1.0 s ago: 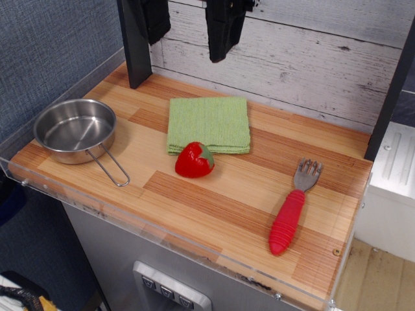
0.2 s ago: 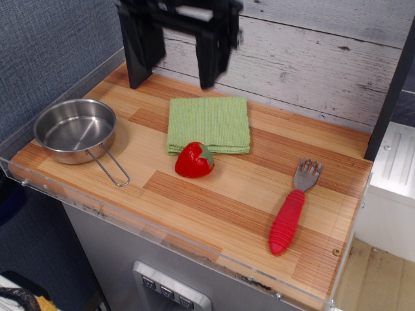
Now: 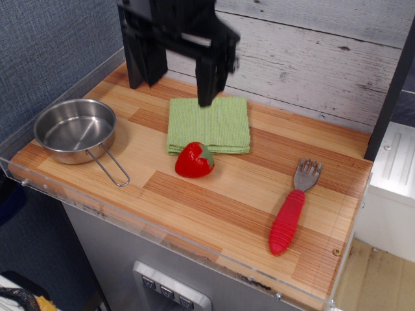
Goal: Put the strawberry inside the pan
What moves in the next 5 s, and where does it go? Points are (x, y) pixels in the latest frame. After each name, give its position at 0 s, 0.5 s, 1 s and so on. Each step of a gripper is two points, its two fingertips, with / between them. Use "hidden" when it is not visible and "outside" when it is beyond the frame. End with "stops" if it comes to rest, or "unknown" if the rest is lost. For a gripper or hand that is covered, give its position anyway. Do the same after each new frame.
red toy strawberry: (195, 161) (195, 161) (195, 161) (192, 160) (189, 159) (193, 145) (198, 117) (161, 70) (108, 51) (79, 71) (73, 98)
black robot gripper: (152, 85)/(205, 106) (162, 125)/(207, 145) (167, 158)/(207, 176) (165, 166)/(204, 183) (166, 166)/(200, 181) (169, 151)/(205, 168) (173, 123)/(212, 139) (135, 79)/(176, 89) (82, 62)/(124, 70) (54, 83)/(94, 89) (49, 109)/(88, 114)

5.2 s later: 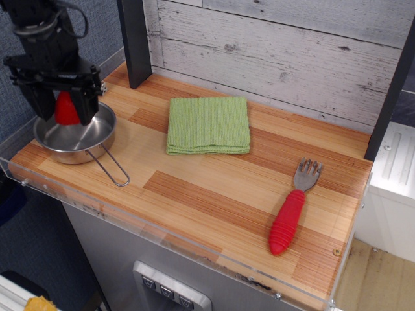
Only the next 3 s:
red toy strawberry: (71, 108) (71, 121) (73, 131) (75, 135) stops
black robot gripper: (47, 119)/(86, 124) (48, 132)/(85, 137) (48, 140)/(86, 145) (48, 142)/(88, 147) (46, 127)/(89, 132) (47, 83)/(92, 87) (56, 48)/(101, 54)

